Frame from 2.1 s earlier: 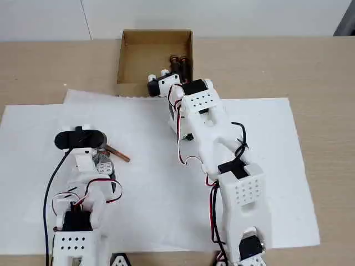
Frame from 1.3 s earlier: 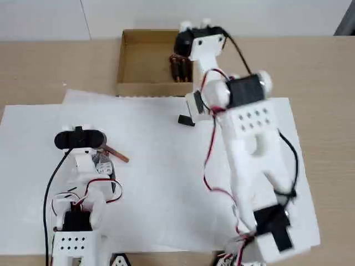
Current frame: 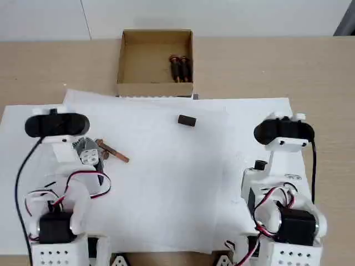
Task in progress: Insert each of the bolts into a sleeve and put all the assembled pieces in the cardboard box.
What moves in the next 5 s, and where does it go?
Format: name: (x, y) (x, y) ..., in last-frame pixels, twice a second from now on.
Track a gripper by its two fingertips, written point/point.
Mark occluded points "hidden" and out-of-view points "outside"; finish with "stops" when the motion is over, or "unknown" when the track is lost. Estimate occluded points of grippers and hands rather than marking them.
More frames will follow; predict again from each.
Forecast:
left gripper: (83, 138)/(88, 137) (73, 127)/(80, 127) (78, 136)/(82, 140) (83, 146)/(83, 154) (87, 145)/(87, 161) (89, 147)/(89, 163) (90, 148)/(90, 162) (91, 148)/(91, 161) (92, 149)/(92, 161) (96, 152)/(96, 162) (98, 157)/(99, 163)
right gripper: (254, 169)/(265, 171) (252, 167)/(263, 170) (257, 167)/(267, 169) (261, 166)/(271, 169) stops

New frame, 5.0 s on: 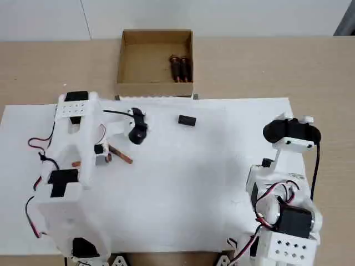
black sleeve: (266, 165) hidden hidden hidden hidden (210, 139) (199, 145) (186, 153) (172, 161) hidden hidden
copper bolt: (92, 161) (102, 145) (111, 130) (119, 119) (118, 127) (117, 135) (126, 137) (138, 138) (150, 139) (156, 144) (163, 150)
left gripper: (98, 157)/(99, 163) (105, 139)/(109, 144) (112, 122)/(118, 125) (118, 109)/(125, 110) (115, 117)/(125, 116) (113, 124)/(124, 121) (120, 127)/(131, 124) (129, 129)/(140, 126) (138, 131)/(149, 127) (145, 136)/(156, 134) (152, 142)/(164, 140)
right gripper: (261, 166)/(271, 169) (257, 164)/(268, 165) (253, 162)/(265, 162) (246, 159)/(258, 157) (226, 151)/(239, 148) (206, 142)/(220, 139) (192, 147)/(205, 142) (179, 155)/(192, 149) (166, 163)/(178, 156) (167, 162)/(178, 154) (168, 161)/(178, 153)

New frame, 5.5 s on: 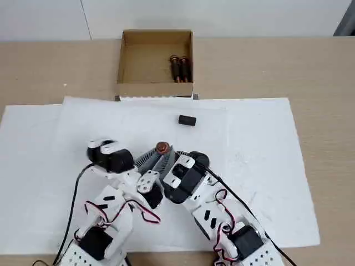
black sleeve: hidden hidden (174, 159) (175, 158) hidden (217, 146) hidden (206, 73) hidden hidden hidden
copper bolt: (170, 155) (172, 157) (175, 160) (176, 159) (206, 151) (217, 147) hidden (207, 75) hidden hidden hidden
left gripper: (159, 147)/(171, 146) (158, 148)/(174, 152) (158, 148)/(177, 158) (124, 136)/(133, 138) (103, 141)/(109, 140) (105, 145)/(111, 146) stops
right gripper: (169, 159)/(178, 151) (169, 159)/(179, 151) (169, 160)/(180, 151) (170, 160)/(181, 150) (199, 153)/(211, 146) (210, 149)/(222, 144) (207, 131)/(219, 126) (202, 77)/(212, 74) (182, 71)/(190, 66) (165, 66)/(173, 60) (164, 67)/(175, 60)

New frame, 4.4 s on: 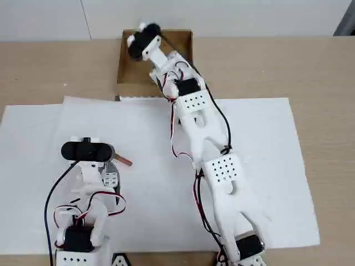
left gripper: (105, 145)/(111, 146) (105, 145)/(111, 146) (105, 145)/(111, 146) (105, 145)/(111, 146) (105, 145)/(111, 146) (105, 145)/(111, 146) (105, 145)/(111, 146) (105, 145)/(111, 146) (105, 145)/(111, 146) (106, 145)/(112, 146) (113, 147)/(119, 147)
right gripper: (165, 66)/(173, 60) (164, 66)/(174, 59) (167, 72)/(179, 64) (170, 79)/(184, 70) (174, 91)/(188, 83) (178, 105)/(191, 97) (182, 120)/(195, 112) (182, 123)/(193, 114) (184, 124)/(191, 115) (182, 117)/(188, 109) (192, 104)/(200, 98)

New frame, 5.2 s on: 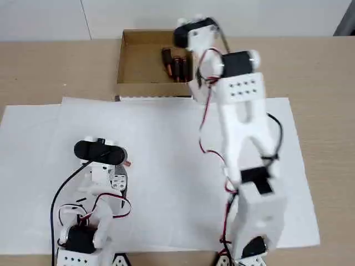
black sleeve: hidden hidden hidden (286, 160) (288, 160) (291, 161) (291, 161) (291, 161) (291, 161) (293, 162) (295, 162)
copper bolt: (114, 156) (114, 156) (114, 156) (114, 156) (114, 156) (114, 156) (114, 156) (114, 156) (115, 148) (120, 128) (124, 109)
left gripper: (118, 148)/(124, 149) (118, 148)/(124, 149) (110, 147)/(116, 147) (102, 146)/(110, 145) (98, 155)/(109, 152) (98, 163)/(111, 158) (99, 161)/(112, 155) (100, 159)/(113, 153) (103, 150)/(115, 144) (109, 129)/(120, 123) (115, 108)/(124, 103)
right gripper: (200, 98)/(209, 94) (246, 128)/(256, 127) (263, 159)/(273, 161) (276, 159)/(286, 163) (283, 160)/(293, 164) (285, 161)/(296, 165) (285, 161)/(296, 165) (285, 161)/(296, 165) (285, 161)/(296, 166) (286, 163)/(298, 168) (287, 165)/(299, 170)

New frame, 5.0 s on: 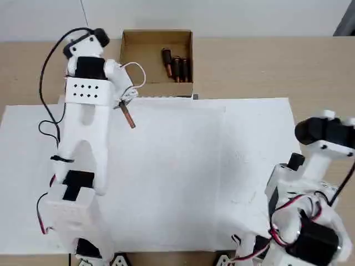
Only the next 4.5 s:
black sleeve: (295, 162) (290, 166) (274, 162) (273, 156) (268, 170) hidden (196, 153) (178, 160) (175, 159) (171, 160)
copper bolt: (124, 109) (135, 99) (124, 132) (122, 142) (124, 148) (126, 140) (129, 132) (143, 137) (151, 143) (156, 146)
left gripper: (115, 108)/(124, 103) (127, 95)/(135, 92) (115, 121)/(124, 118) (114, 134)/(125, 131) (115, 141)/(126, 138) (116, 136)/(128, 131) (118, 129)/(130, 123) (133, 133)/(144, 127) (141, 138)/(152, 132) (147, 142)/(159, 137)
right gripper: (287, 165)/(299, 170) (283, 168)/(295, 172) (267, 166)/(280, 168) (266, 159)/(280, 161) (261, 166)/(275, 167) (246, 149)/(259, 147) (191, 157)/(203, 149) (173, 164)/(184, 156) (169, 163)/(181, 155) (167, 165)/(178, 156)

